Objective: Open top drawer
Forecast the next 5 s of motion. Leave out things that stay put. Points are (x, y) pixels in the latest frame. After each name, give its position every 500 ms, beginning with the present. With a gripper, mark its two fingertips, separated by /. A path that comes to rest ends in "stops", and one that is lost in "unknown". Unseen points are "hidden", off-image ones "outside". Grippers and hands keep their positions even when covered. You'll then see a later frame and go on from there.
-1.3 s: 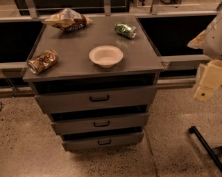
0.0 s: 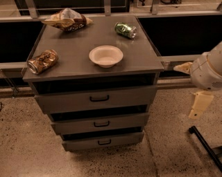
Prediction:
gray drawer with black handle: (96, 96) (96, 96) (96, 96) (96, 96) (96, 96) (96, 96) (96, 96) (96, 96) (97, 98) (97, 101) (97, 101)
robot gripper: (174, 68)/(193, 118) (169, 71)/(193, 120) (165, 71)/(194, 120) (162, 73)/(189, 118) (154, 75)/(180, 116) (144, 77)/(167, 114) (136, 82)/(156, 116) (134, 84)/(150, 116) (135, 88)/(146, 113) (135, 89)/(146, 113) (134, 83)/(151, 117)

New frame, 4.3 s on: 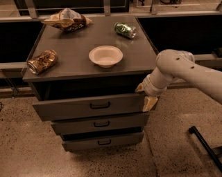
gray drawer with black handle: (97, 101) (97, 101) (97, 101) (97, 101) (97, 103) (97, 105) (97, 108) (97, 109) (97, 109) (98, 111) (98, 117)
robot gripper: (135, 91)/(144, 111) (134, 85)/(150, 115) (134, 83)/(151, 117) (133, 86)/(151, 119) (135, 92)/(150, 119) (138, 101)/(148, 118) (141, 109)/(146, 118) (136, 97)/(153, 123) (136, 99)/(154, 127) (138, 109)/(152, 131) (141, 121)/(149, 134)

